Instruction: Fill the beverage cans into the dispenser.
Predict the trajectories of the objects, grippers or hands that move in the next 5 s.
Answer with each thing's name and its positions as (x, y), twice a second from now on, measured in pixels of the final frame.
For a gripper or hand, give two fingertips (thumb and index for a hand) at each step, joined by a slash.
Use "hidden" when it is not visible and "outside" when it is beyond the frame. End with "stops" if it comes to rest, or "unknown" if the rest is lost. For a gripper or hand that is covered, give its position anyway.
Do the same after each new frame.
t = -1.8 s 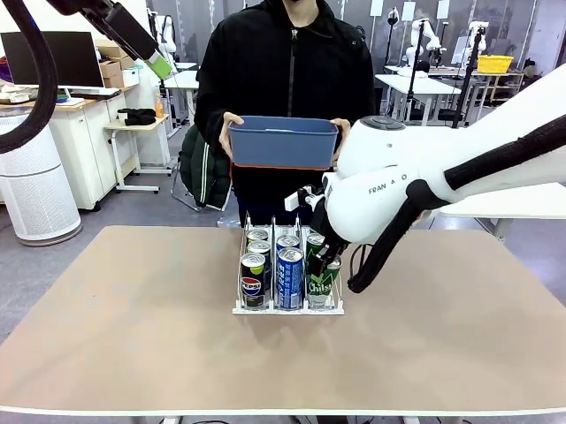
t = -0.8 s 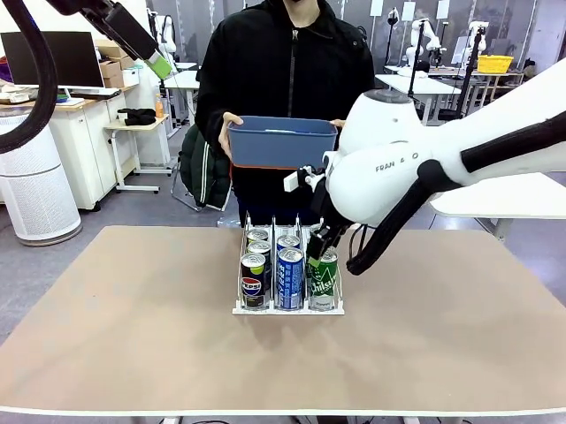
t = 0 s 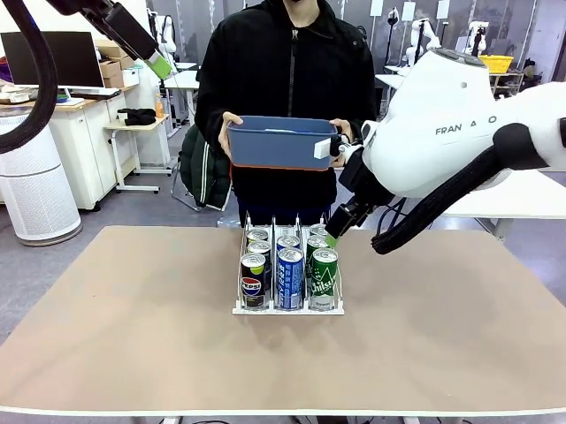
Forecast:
hand on the left: (241, 122)/(231, 157) (241, 122)/(231, 157) (241, 123)/(231, 158) (241, 123)/(230, 158) (241, 123)/(230, 158) (241, 123)/(230, 158) (241, 123)/(230, 158) (241, 124)/(230, 158) (255, 122)/(248, 147) (273, 119)/(271, 133) (280, 127)/(275, 139)
hand on the right: (331, 122)/(333, 162) (330, 122)/(332, 162) (329, 122)/(332, 161) (329, 122)/(332, 160) (329, 122)/(332, 160) (329, 122)/(332, 160) (329, 122)/(332, 160) (329, 123)/(332, 161) (325, 124)/(330, 161) (319, 125)/(328, 161) (319, 125)/(329, 160)
robot's right gripper: (355, 224)/(329, 242) (352, 227)/(327, 245) (351, 226)/(326, 243) (358, 202)/(334, 219) (373, 129)/(352, 139) (389, 69)/(368, 72) (407, 33)/(382, 34) (407, 32)/(380, 35) (408, 30)/(382, 32) (410, 26)/(384, 28) (410, 26)/(384, 28)

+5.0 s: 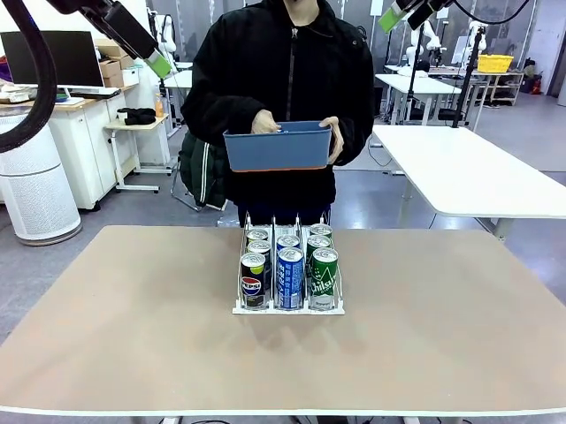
blue beverage can: hidden (277, 111) (206, 81) (195, 94) (184, 106) (183, 109) (183, 111) stops
blue plastic bin: (278, 146) (277, 148) (287, 143) (287, 144) (287, 146) stops
hand on the left: (280, 127)/(275, 139) (270, 103)/(273, 124) (225, 80)/(206, 95) (216, 91)/(194, 108) (206, 102)/(182, 122) (206, 107)/(180, 126) (206, 111)/(179, 129) stops
hand on the right: (319, 125)/(329, 160) (319, 127)/(329, 163) (327, 125)/(339, 158) (326, 125)/(339, 158) (325, 125)/(339, 157) (327, 127)/(340, 159) stops
robot's left gripper: (165, 76)/(141, 57) (165, 76)/(141, 57) (165, 76)/(141, 57) (165, 76)/(141, 57) (165, 76)/(141, 57) (165, 76)/(141, 57) (165, 76)/(141, 57) (165, 76)/(140, 57) (155, 73)/(127, 54) (162, 95)/(138, 76) (171, 97)/(148, 78)

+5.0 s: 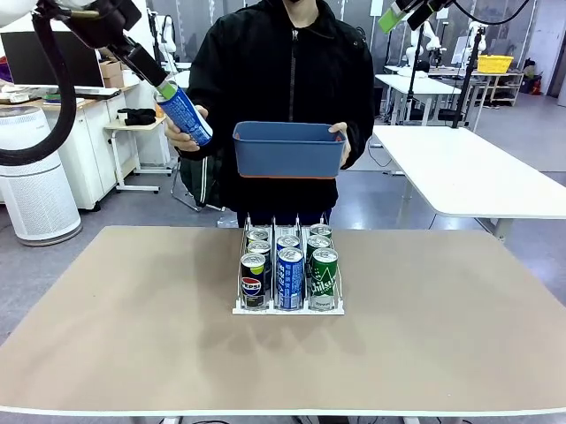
hand on the left: (207, 113)/(180, 132) (206, 113)/(179, 132) (205, 112)/(177, 130) (204, 111)/(177, 129) (204, 110)/(178, 129) (206, 110)/(178, 129) (206, 110)/(179, 128) (206, 110)/(179, 128) (207, 110)/(180, 128) (207, 110)/(180, 129) (211, 99)/(162, 133)
robot's left gripper: (171, 97)/(148, 78) (180, 104)/(159, 85) (185, 106)/(163, 88) (187, 113)/(166, 96) (188, 115)/(170, 101) (185, 114)/(177, 106) (183, 110)/(178, 106) (187, 112)/(175, 102) stops

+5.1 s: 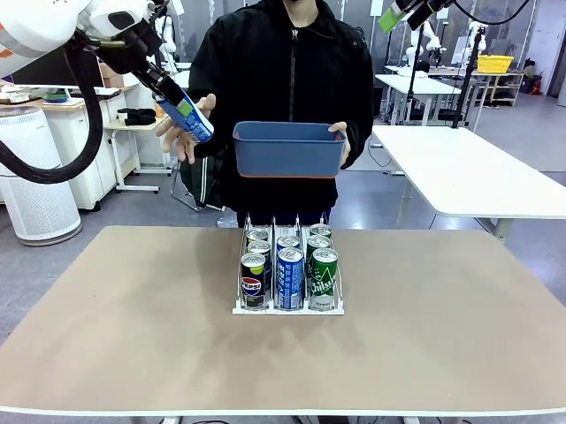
blue beverage can: (183, 113) (183, 113) (183, 114) (187, 126) (196, 151) (201, 162) (199, 167) (229, 185) (267, 226) (264, 225) (271, 232)
hand on the left: (212, 96)/(157, 133) (209, 95)/(155, 132) (216, 102)/(176, 140) (249, 127)/(236, 166) (251, 129)/(238, 165) (251, 129)/(237, 165) (253, 130)/(240, 166) stops
robot's left gripper: (188, 114)/(175, 103) (188, 114)/(175, 104) (188, 114)/(175, 104) (190, 122)/(177, 113) (199, 147)/(193, 139) (206, 165)/(199, 152) (203, 166)/(194, 153) (237, 184)/(218, 170) (276, 226)/(257, 212) (275, 226)/(255, 213) (279, 234)/(261, 220)

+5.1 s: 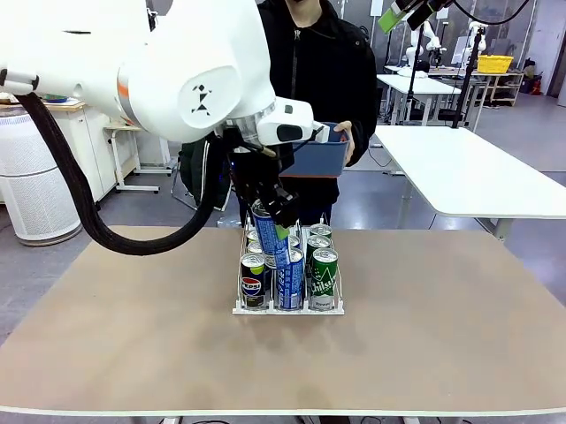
blue beverage can: (272, 234) (283, 255) (286, 272) (287, 273) (287, 276) (286, 273) (286, 269) (286, 266) (285, 274) (289, 278) (288, 279)
blue beverage can: (290, 278) (290, 278) (291, 272) (291, 270) (291, 269) stops
blue beverage can: (287, 265) hidden hidden hidden hidden hidden hidden hidden hidden hidden (287, 253)
robot's left gripper: (282, 236)/(263, 222) (291, 258)/(274, 242) (294, 279)/(279, 262) (295, 275)/(282, 258) (295, 280)/(282, 262) (291, 276)/(279, 260) (295, 276)/(282, 260) (293, 270)/(280, 255) (293, 279)/(280, 265) (298, 281)/(284, 265) (296, 273)/(275, 250)

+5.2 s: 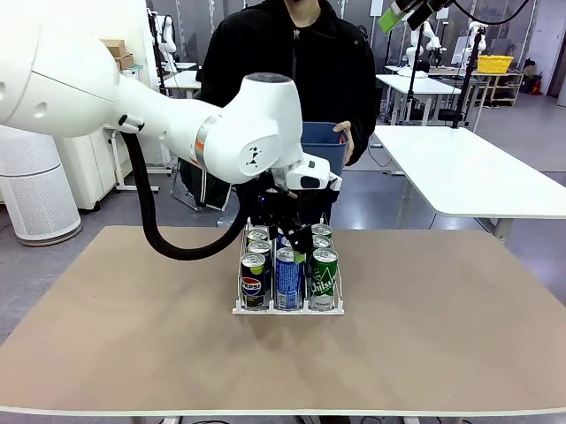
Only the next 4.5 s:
robot's left gripper: (298, 263)/(275, 240) (303, 254)/(279, 230) (302, 257)/(278, 234) (303, 256)/(279, 232) (300, 224)/(279, 202) (243, 164)/(228, 143) (207, 106)/(188, 89) (205, 99)/(185, 83) (201, 64)/(178, 48) (184, 13)/outside

